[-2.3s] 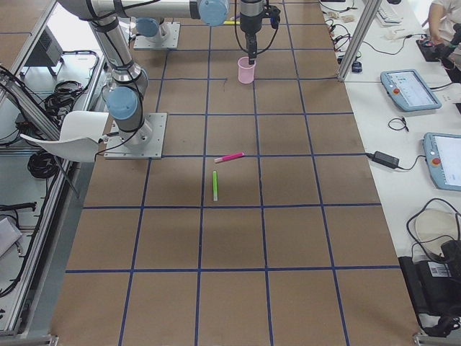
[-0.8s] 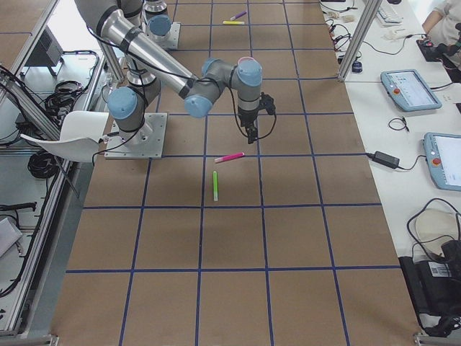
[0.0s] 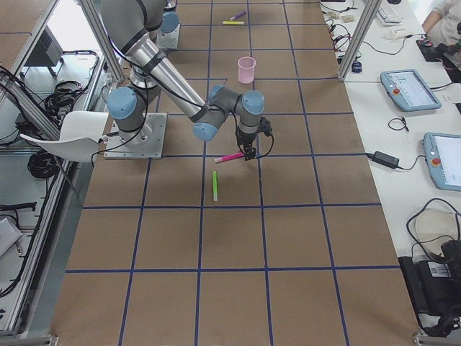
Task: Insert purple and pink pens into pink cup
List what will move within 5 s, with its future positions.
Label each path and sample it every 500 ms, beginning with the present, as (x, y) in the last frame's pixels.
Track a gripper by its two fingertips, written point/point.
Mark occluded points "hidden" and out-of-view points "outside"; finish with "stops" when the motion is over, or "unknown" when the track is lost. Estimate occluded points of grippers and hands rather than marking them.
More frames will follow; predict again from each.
pink pen: (229, 157) (229, 157) (229, 159) (232, 158) (240, 143) (254, 101) (261, 72) (257, 63) (253, 54) stops
purple pen: (238, 15) (238, 15) (238, 15) (238, 15) (239, 13) (241, 7) (244, 3) (248, 3) (253, 3) (256, 3) (257, 4)
robot's left gripper: outside outside/(248, 4) (241, 6)/(249, 12) (241, 11)/(247, 15) (242, 13)/(246, 16) (245, 11)/(246, 12) outside outside outside/(264, 0) stops
robot's right gripper: (240, 146)/(247, 160) (236, 149)/(242, 161) (237, 153)/(240, 159) (238, 156)/(240, 159) (250, 139)/(252, 142) (266, 99)/(268, 101) (270, 54)/(272, 57) (265, 38)/(267, 40) (255, 40)/(257, 43) (257, 41)/(259, 43) (259, 44)/(261, 46)

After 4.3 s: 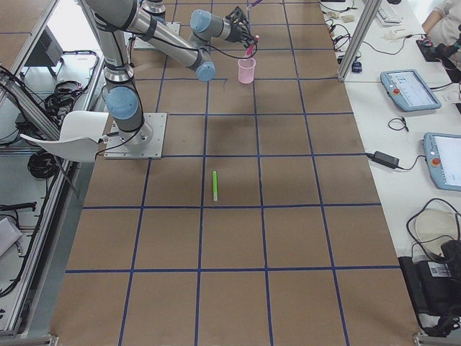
pink pen: (251, 48) (251, 52) (252, 55) (252, 59) (250, 64) (248, 69) stops
purple pen: (255, 3) (257, 3) (258, 4) (261, 5) (264, 9) (268, 13) (261, 27) (253, 42) (250, 50) (249, 55) (248, 59)
robot's left gripper: outside/(264, 1) outside/(266, 1) (266, 1)/(267, 2) (267, 1)/(268, 2) (269, 1)/(270, 3) (273, 8)/(275, 9) (269, 21)/(272, 23) (260, 33)/(262, 34) (257, 39)/(260, 40) (254, 43)/(257, 44) (253, 45)/(256, 47)
robot's right gripper: (255, 40)/(257, 42) (259, 42)/(261, 45) (259, 46)/(260, 49) (258, 50)/(259, 52) (256, 46)/(261, 55) (264, 41)/(270, 55) (269, 48)/(272, 63) (266, 36)/(268, 52) (260, 36)/(262, 51) (250, 52)/(253, 66) (253, 51)/(256, 65)

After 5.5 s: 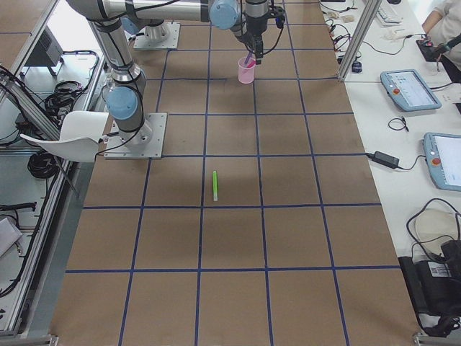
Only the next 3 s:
purple pen: (248, 59) (247, 65) (246, 70) stops
robot's left gripper: (252, 47)/(254, 48) (248, 49)/(254, 51) (248, 38)/(261, 46) (258, 25)/(265, 35) (257, 5)/(261, 15) outside outside

